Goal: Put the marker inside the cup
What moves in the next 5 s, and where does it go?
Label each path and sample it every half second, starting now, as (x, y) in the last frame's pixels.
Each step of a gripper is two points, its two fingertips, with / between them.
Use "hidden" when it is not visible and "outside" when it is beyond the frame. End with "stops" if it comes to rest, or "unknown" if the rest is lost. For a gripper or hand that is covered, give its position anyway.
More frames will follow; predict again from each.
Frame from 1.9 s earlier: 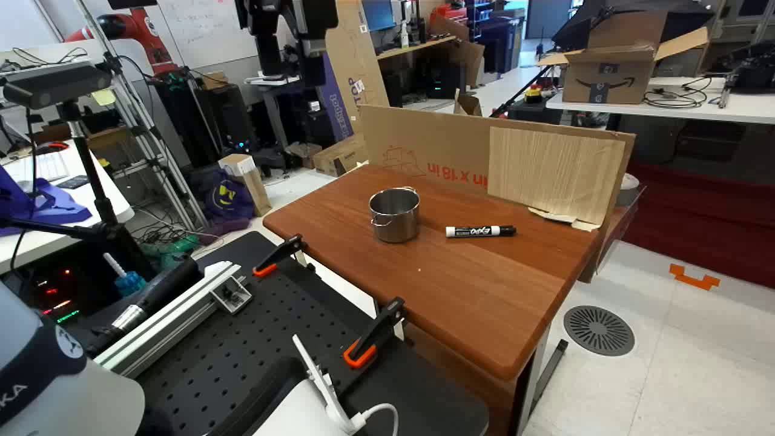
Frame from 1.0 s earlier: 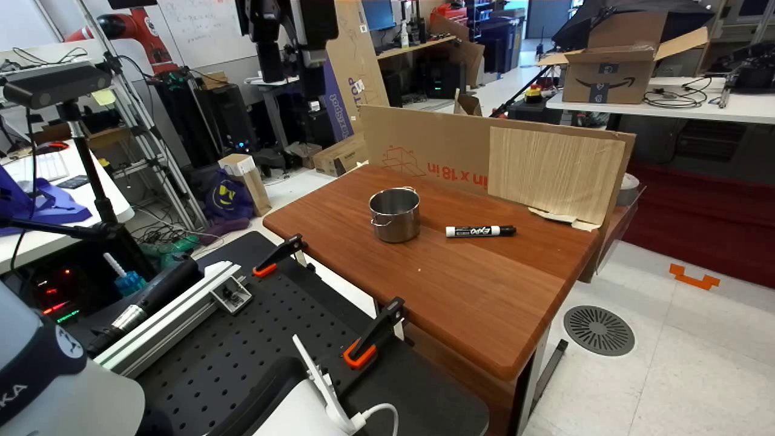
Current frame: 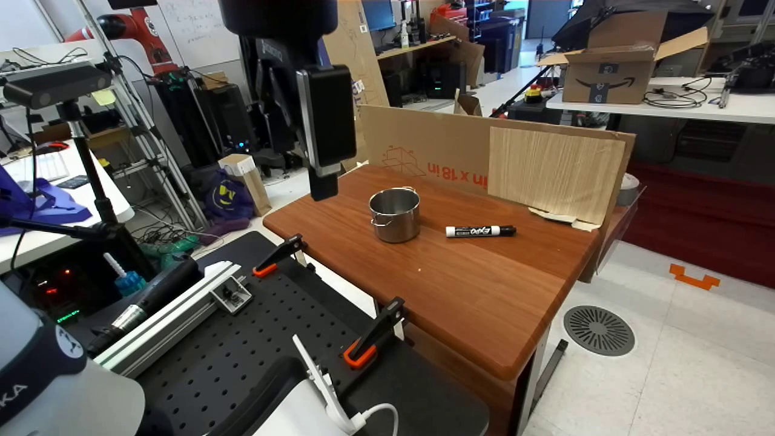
gripper: (324, 197)/(286, 155) (324, 197)/(285, 155) (324, 197)/(285, 155) (324, 197)/(285, 155) (324, 197)/(285, 155) (324, 197)/(285, 155) (327, 190)/(289, 150) (384, 140)/(349, 107) (488, 135)/(461, 88) (529, 152)/(513, 108) (522, 186)/(514, 147)

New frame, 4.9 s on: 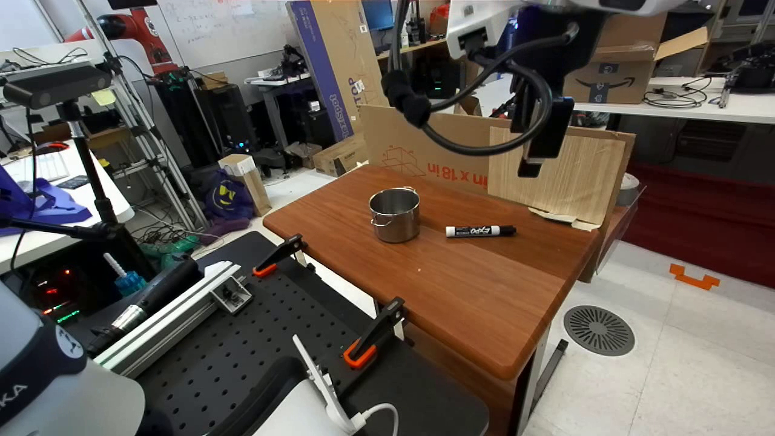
black and white Expo marker: (481, 231) (481, 231) (481, 231) (481, 231) (481, 231) (482, 231) (483, 230) (490, 220) (487, 201) (479, 178) (459, 173)
gripper: (528, 175)/(518, 135) (510, 214)/(506, 176) (502, 230)/(500, 197) (502, 233)/(501, 202) (510, 245)/(507, 214) (512, 249)/(509, 227) (514, 237)/(513, 230) (520, 229)/(519, 222) (532, 195)/(530, 189) (521, 167)/(518, 161) (485, 151)/(482, 147)

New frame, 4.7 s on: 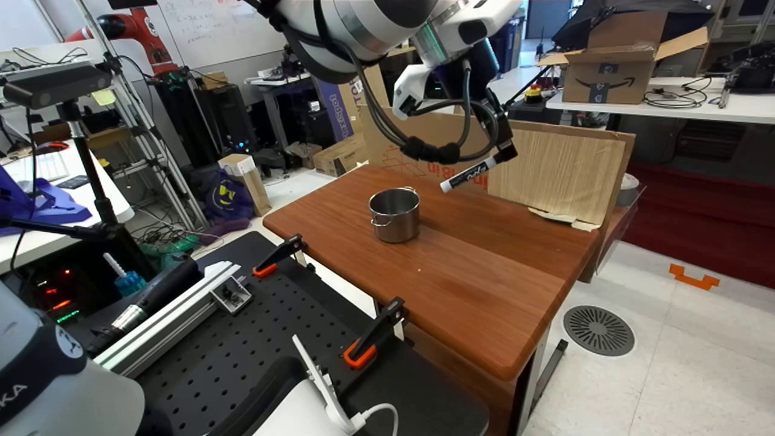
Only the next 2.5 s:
black and white Expo marker: (476, 171) (450, 174) (424, 178) (411, 185) (406, 194) (401, 204)
gripper: (512, 157)/(509, 152) (475, 153)/(472, 149) (450, 160)/(447, 156) (440, 166)/(437, 163) (436, 178)/(434, 175) (438, 185)/(432, 177)

